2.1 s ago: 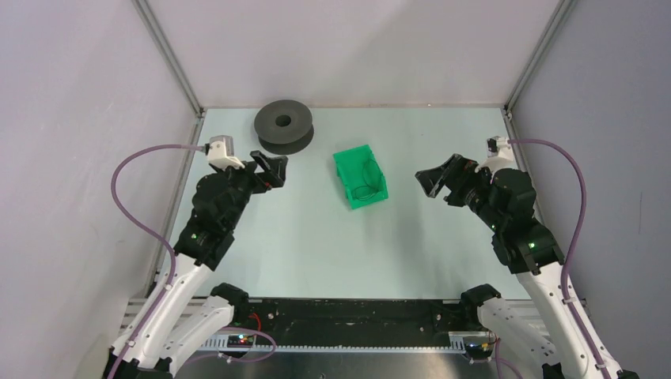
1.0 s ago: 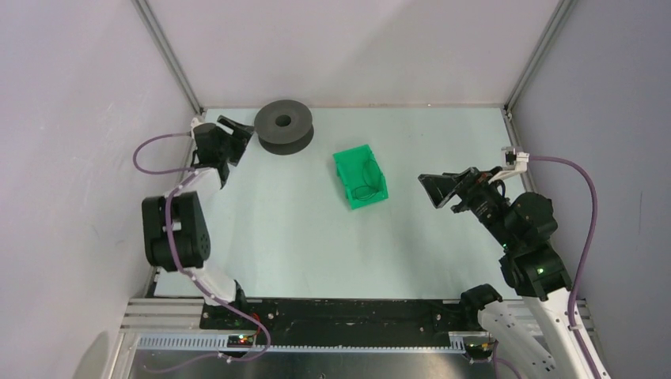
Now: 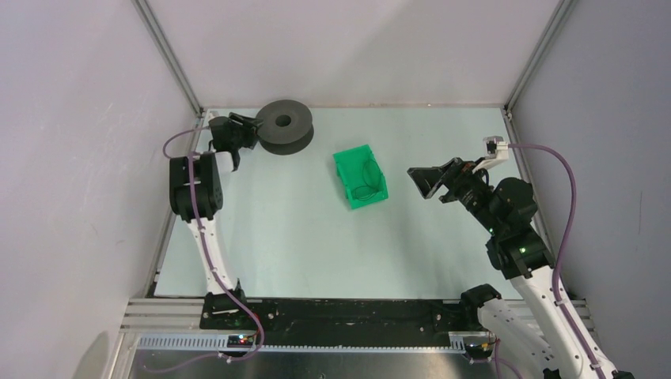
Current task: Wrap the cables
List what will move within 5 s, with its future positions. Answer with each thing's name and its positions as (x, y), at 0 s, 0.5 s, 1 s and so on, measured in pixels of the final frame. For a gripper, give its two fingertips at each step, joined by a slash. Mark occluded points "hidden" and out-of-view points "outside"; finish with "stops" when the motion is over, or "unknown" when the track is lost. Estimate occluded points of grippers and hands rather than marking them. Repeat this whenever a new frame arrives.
dark grey spool: (284, 127) (281, 135) (269, 167) (272, 203) (274, 205) (277, 206) (275, 206) (273, 205) (274, 206) (281, 207) (285, 209)
thin dark cable: (364, 183) (364, 183) (364, 183) (364, 183) (364, 183) (364, 183) (364, 183) (364, 183) (369, 183) (398, 184) (390, 223)
robot's left gripper: (261, 131)/(264, 120) (260, 128)/(260, 128) (263, 149)/(263, 149) (279, 188)/(279, 188) (284, 191)/(288, 192) (289, 193)/(294, 194) (284, 192)/(292, 193) (280, 192)/(291, 194) (281, 192)/(291, 194) (290, 194)/(290, 194) (293, 196)/(293, 196)
robot's right gripper: (411, 168)/(432, 167) (413, 176)/(433, 177) (416, 184)/(435, 186) (387, 190)/(399, 180) (364, 204)/(367, 192) (360, 202)/(360, 190) (366, 206)/(365, 196) (366, 199)/(366, 199) (365, 180)/(365, 180) (396, 177)/(396, 177) (390, 230)/(397, 228)

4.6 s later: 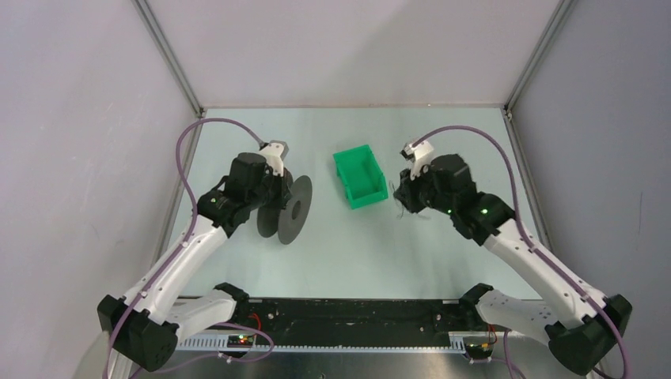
dark grey spool: (284, 207) (285, 209) (286, 210) (286, 210) (286, 210) (286, 210) (291, 214) (305, 228) (321, 235) (329, 234) (336, 230)
thin dark cable: (407, 201) (386, 229) (367, 254) (367, 254) (367, 254) (368, 254) (370, 245) (408, 215) (436, 209) (413, 213) (397, 219)
robot's left gripper: (292, 195)/(292, 195) (292, 197)/(292, 197) (290, 197)/(290, 197) (290, 197)/(290, 197) (290, 197)/(290, 197) (290, 197)/(290, 197) (295, 202)/(295, 202) (311, 220)/(311, 220) (329, 231)/(329, 231) (336, 223)/(343, 230) (327, 209)/(335, 223)
robot's right gripper: (394, 195)/(396, 194) (387, 230)/(395, 227) (368, 235)/(377, 233) (374, 227)/(380, 225) (368, 241)/(375, 238) (373, 242)/(373, 242) (382, 229)/(382, 229) (436, 201)/(436, 201) (474, 179)/(474, 179) (411, 194)/(411, 194) (379, 191)/(379, 191)

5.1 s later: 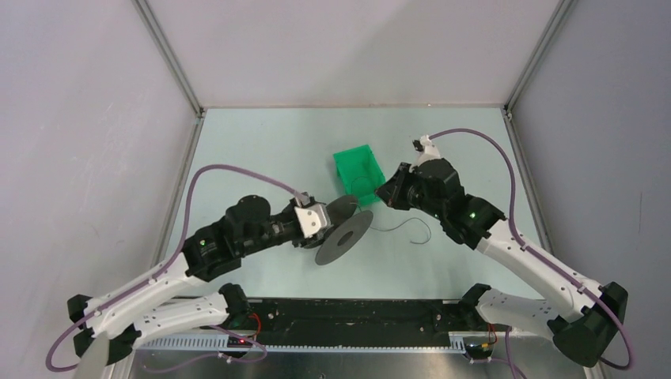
thin dark cable: (395, 221) (395, 221) (395, 221) (395, 221) (391, 220) (388, 218) (387, 218) (380, 217) (371, 221) (368, 219) (385, 200)
robot's left gripper: (327, 206)/(333, 223) (347, 201)/(348, 219) (350, 201)/(350, 201) (352, 198)/(352, 198) (342, 184)/(342, 184) (341, 186)/(341, 186) (336, 187)/(336, 187) (303, 180)/(315, 186) (303, 190)/(320, 199) (310, 200)/(322, 209) (317, 208)/(321, 212)
robot's right gripper: (376, 191)/(376, 191) (368, 192)/(368, 192) (365, 193)/(365, 193) (369, 190)/(378, 186) (366, 189)/(375, 170) (343, 186)/(349, 168) (342, 173)/(342, 173) (345, 181)/(345, 181) (341, 189)/(341, 189) (348, 187)/(348, 187) (399, 157)/(399, 157)

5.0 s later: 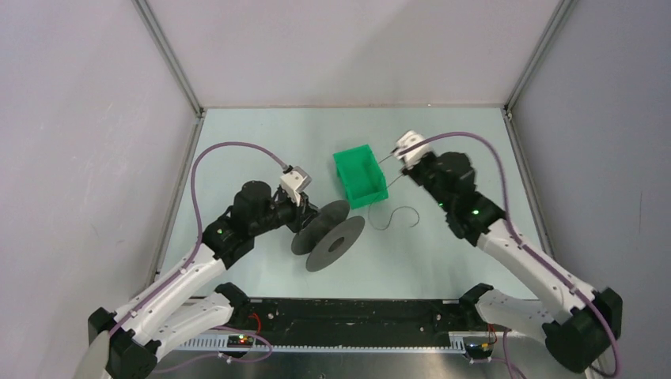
dark grey spool: (328, 236) (332, 236) (337, 237) (342, 238) (343, 237) (345, 236) (340, 240) (336, 244) (333, 247) stops
thin dark cable: (388, 198) (473, 166) (454, 185) (434, 203) (422, 205) (419, 205) stops
robot's left gripper: (318, 209)/(320, 211) (328, 210)/(328, 210) (334, 209)/(337, 212) (325, 194)/(335, 202) (328, 199)/(338, 209) (334, 204)/(343, 213) (332, 204)/(341, 214) (331, 208)/(339, 216) stops
robot's right gripper: (410, 151)/(410, 151) (495, 113)/(495, 113) (412, 173)/(412, 173) (369, 192)/(369, 192) (354, 198)/(354, 198) (353, 196)/(353, 196) (352, 199)/(352, 199) (350, 203)/(350, 203) stops

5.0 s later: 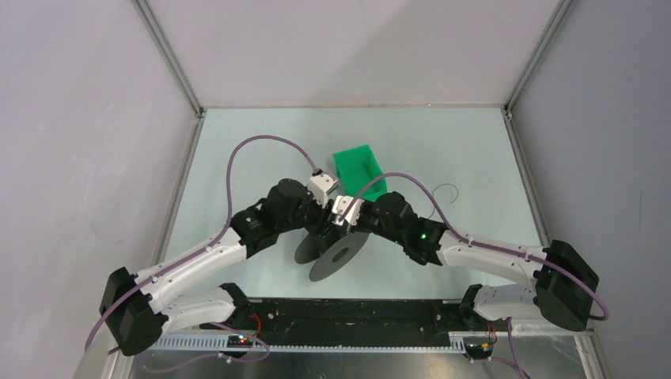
dark grey spool: (331, 248) (330, 248) (326, 245) (326, 245) (329, 240) (338, 239) (338, 239) (337, 239) (333, 240) (327, 238) (314, 228)
thin dark cable: (416, 208) (413, 208) (412, 208) (410, 208) (407, 211) (407, 211) (406, 212) (404, 213) (400, 214) (389, 215) (372, 222)
robot's left gripper: (330, 213)/(340, 221) (330, 211)/(340, 220) (331, 214)/(331, 214) (331, 215)/(331, 215) (336, 213)/(337, 214) (319, 197)/(332, 212) (324, 206)/(337, 221) (327, 212)/(337, 224) (332, 211)/(338, 218) (331, 215)/(331, 215) (307, 204)/(307, 204)
robot's right gripper: (347, 206)/(347, 206) (346, 207)/(346, 207) (346, 210)/(347, 208) (350, 212)/(350, 212) (356, 207)/(356, 207) (352, 213)/(352, 213) (346, 216)/(346, 216) (346, 217)/(346, 217) (344, 218)/(344, 218) (346, 214)/(348, 204) (358, 221)/(364, 205)

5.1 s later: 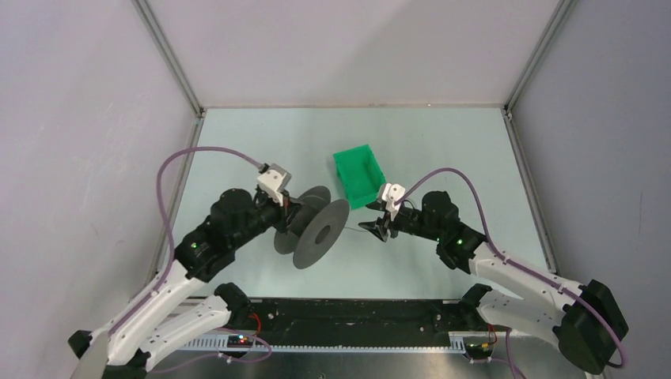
dark grey spool: (311, 226) (304, 225) (305, 226) (303, 223) (302, 222) (302, 222) (301, 214) (298, 194) (295, 188) (303, 201) (300, 201)
thin dark cable: (369, 223) (347, 223) (329, 222) (318, 220) (316, 220) (316, 220) (316, 216) (311, 211) (299, 205) stops
robot's left gripper: (303, 202)/(303, 202) (291, 200)/(291, 200) (291, 200)/(291, 200) (287, 196)/(287, 196) (286, 196)/(286, 196) (286, 196)/(286, 196) (283, 191)/(283, 191) (275, 173)/(275, 173) (274, 169)/(274, 169) (289, 179)/(289, 179) (289, 176)/(289, 176)
robot's right gripper: (359, 223)/(365, 206) (353, 227)/(359, 209) (338, 241)/(341, 222) (326, 250)/(328, 232) (332, 237)/(336, 218) (336, 254)/(339, 234) (331, 244)/(331, 244) (332, 253)/(332, 253) (317, 248)/(317, 248) (316, 222)/(316, 222) (322, 206)/(322, 206)

